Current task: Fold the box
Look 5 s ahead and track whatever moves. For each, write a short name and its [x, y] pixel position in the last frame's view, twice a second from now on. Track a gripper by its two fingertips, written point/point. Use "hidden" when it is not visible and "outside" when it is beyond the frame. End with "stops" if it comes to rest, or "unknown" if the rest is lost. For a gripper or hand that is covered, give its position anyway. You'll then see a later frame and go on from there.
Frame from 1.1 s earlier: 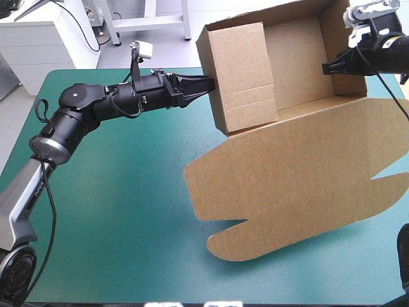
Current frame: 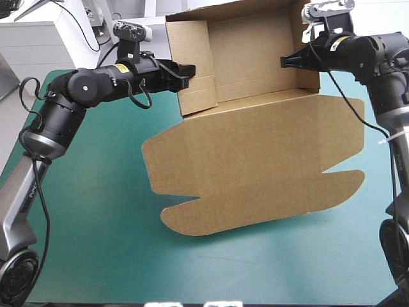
brown cardboard box: [251, 119] [228, 118] [226, 134] [231, 164] [231, 185] [231, 190] [231, 190] [231, 190] [231, 190] [246, 190] [293, 171]
left gripper: [194, 68]/[192, 74] [174, 73]/[168, 76] [165, 85]/[159, 86] [174, 106]/[167, 107] [176, 123]/[170, 124] [168, 109]/[158, 109] [156, 86]/[141, 84] [131, 132]/[115, 129] [106, 211]/[95, 208] [99, 231]/[90, 228] [97, 230]/[89, 227]
right gripper: [299, 54]/[306, 54] [279, 57]/[286, 57] [273, 71]/[280, 70] [271, 96]/[278, 95] [266, 114]/[273, 113] [264, 107]/[271, 110] [261, 93]/[268, 100] [260, 98]/[270, 102] [257, 114]/[273, 113] [266, 115]/[275, 112] [314, 96]/[322, 95]

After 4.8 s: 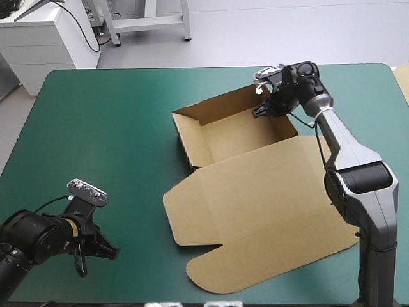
brown cardboard box: [261, 190] [325, 153] [364, 160] [370, 162] [376, 165] [380, 166] stops
left gripper: [98, 230]/[90, 228] [96, 230]/[89, 227] [95, 228]/[88, 226] [95, 227]/[88, 224] [95, 225]/[88, 223] [95, 223]/[88, 221] [97, 222]/[90, 219] [98, 220]/[91, 218] [98, 227]/[74, 224] [97, 237]/[52, 233] [96, 244]/[37, 239]
right gripper: [272, 111]/[280, 109] [357, 82]/[364, 82] [408, 93]/[408, 94] outside outside outside [374, 87]/[403, 90] [341, 169]/[374, 165] [331, 214]/[376, 210] [332, 240]/[390, 238] [332, 257]/[399, 257]

